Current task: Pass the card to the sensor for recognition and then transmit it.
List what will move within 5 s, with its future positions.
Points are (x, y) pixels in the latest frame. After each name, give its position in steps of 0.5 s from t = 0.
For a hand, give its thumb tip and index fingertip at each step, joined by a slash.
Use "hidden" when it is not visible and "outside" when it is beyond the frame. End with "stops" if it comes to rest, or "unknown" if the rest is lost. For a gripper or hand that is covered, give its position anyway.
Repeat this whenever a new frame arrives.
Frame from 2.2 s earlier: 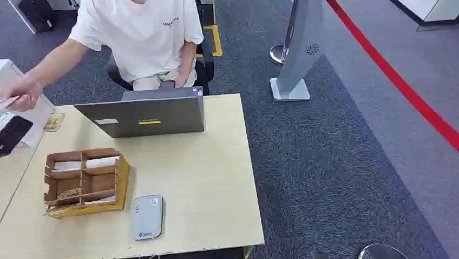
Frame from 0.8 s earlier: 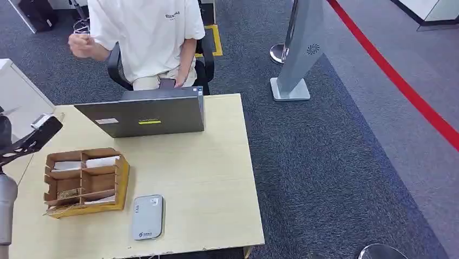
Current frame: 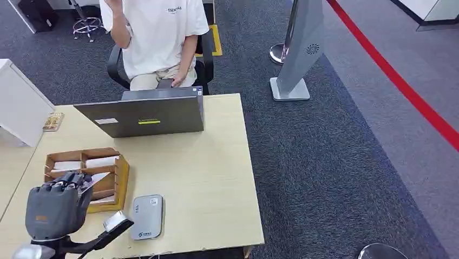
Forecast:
white card: (94, 180) (107, 199) (113, 210) (111, 206) (106, 193) (101, 179) hidden hidden hidden hidden (50, 109)
grey card reader: (147, 217) (147, 217) (147, 217) (149, 217) (152, 218) (156, 219) stops
robot hand: (89, 185)/(86, 176) (104, 201)/(101, 193) (115, 210)/(112, 202) (113, 205)/(110, 197) (105, 194)/(102, 186) (97, 182)/(93, 174) (67, 151)/(64, 142) (32, 115)/(29, 106) (22, 101)/(19, 91) (30, 101)/(27, 91) (36, 106)/(31, 87)
human hand on the left: (113, 0)/(107, 0) (113, 0)/(107, 0) (115, 0)/(108, 0) outside outside outside outside outside outside outside (56, 104)/(50, 102)

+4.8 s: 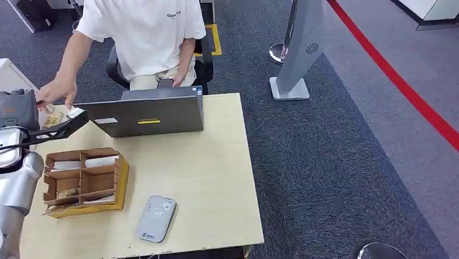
white card: (37, 105) (70, 114) (89, 119) stops
robot hand: (34, 102)/(31, 92) (38, 113)/(31, 81) (44, 122)/(36, 77) (62, 143)/(56, 99) (76, 201)/(71, 163) (75, 220)/(64, 179) (63, 235)/(43, 193) (55, 237)/(33, 197) (59, 229)/(35, 191) (62, 221)/(37, 185) (65, 215)/(40, 179)
human hand on the left: (42, 104)/(36, 100) (77, 104)/(71, 104) (103, 96)/(98, 102) outside outside outside outside outside outside outside outside

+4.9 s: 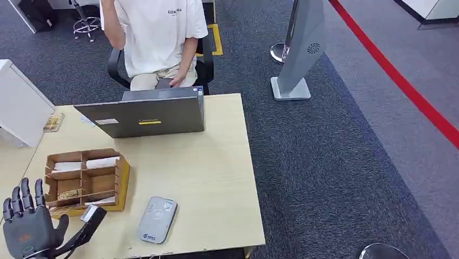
yellow patterned card: (57, 211) (57, 211) (62, 208) (65, 206) (69, 205) hidden hidden hidden hidden hidden hidden
robot hand: (65, 215)/(39, 180) (69, 215)/(47, 179) (68, 211)/(57, 191) (67, 208)/(62, 199) (69, 201)/(65, 192) (65, 172)/(61, 161) (49, 147)/(42, 134) (32, 123)/(24, 106) outside outside outside
human hand on the left: outside outside outside outside outside outside outside (22, 108)/(16, 98) (42, 108)/(33, 100) (74, 107)/(62, 104) (106, 107)/(90, 107)

